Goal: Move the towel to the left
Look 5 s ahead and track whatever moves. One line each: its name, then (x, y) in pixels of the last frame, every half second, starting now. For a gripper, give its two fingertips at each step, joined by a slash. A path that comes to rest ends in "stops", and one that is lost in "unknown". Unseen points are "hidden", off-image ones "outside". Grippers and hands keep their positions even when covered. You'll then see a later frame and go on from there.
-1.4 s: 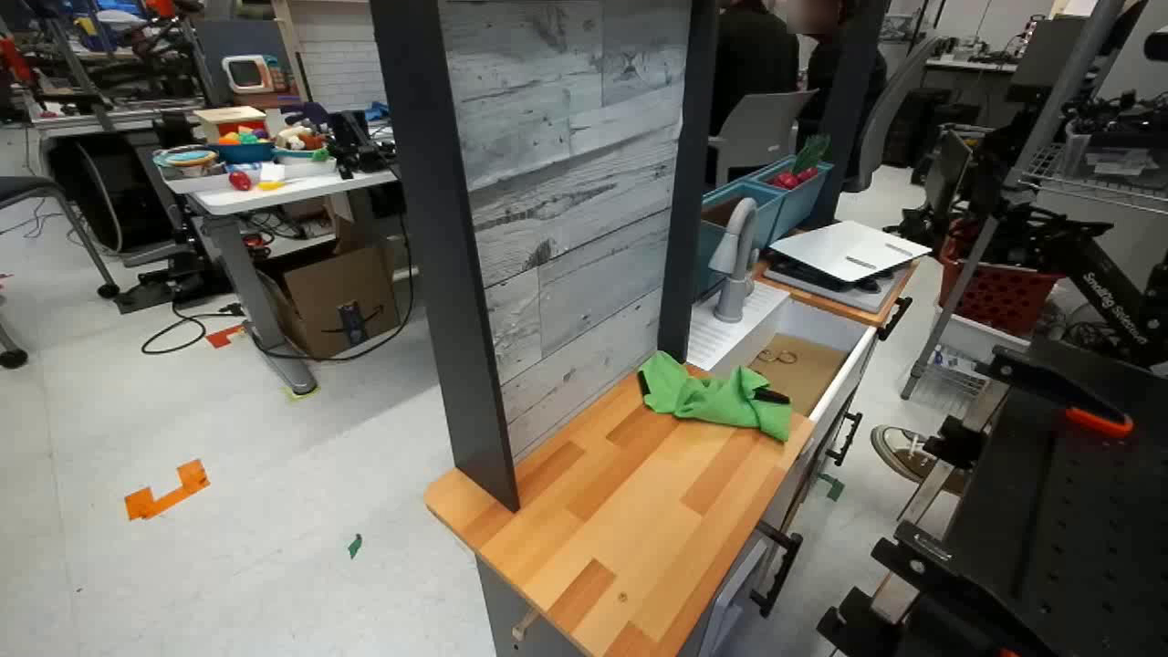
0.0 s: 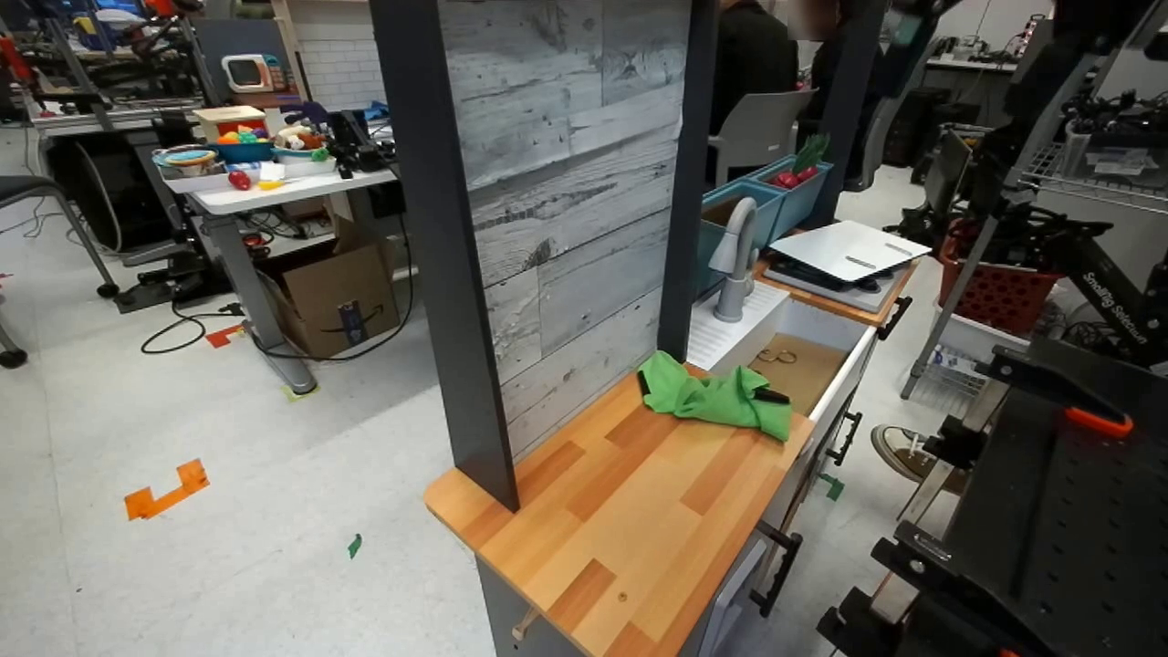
green towel: (714, 396) (714, 396) (714, 396) (714, 396) (714, 396) (714, 397) (716, 399) (703, 414) (671, 446) (640, 477) (612, 491)
gripper: (1008, 118)/(886, 100) (875, 250)/(776, 234) (773, 328)/(696, 311) (731, 365)/(665, 348) (732, 362)/(666, 346) (755, 384)/(689, 373) (759, 403)/(692, 392) (758, 433)/(690, 424) (741, 459)/(670, 454) (700, 502)/(624, 504) (671, 527)/(591, 533)

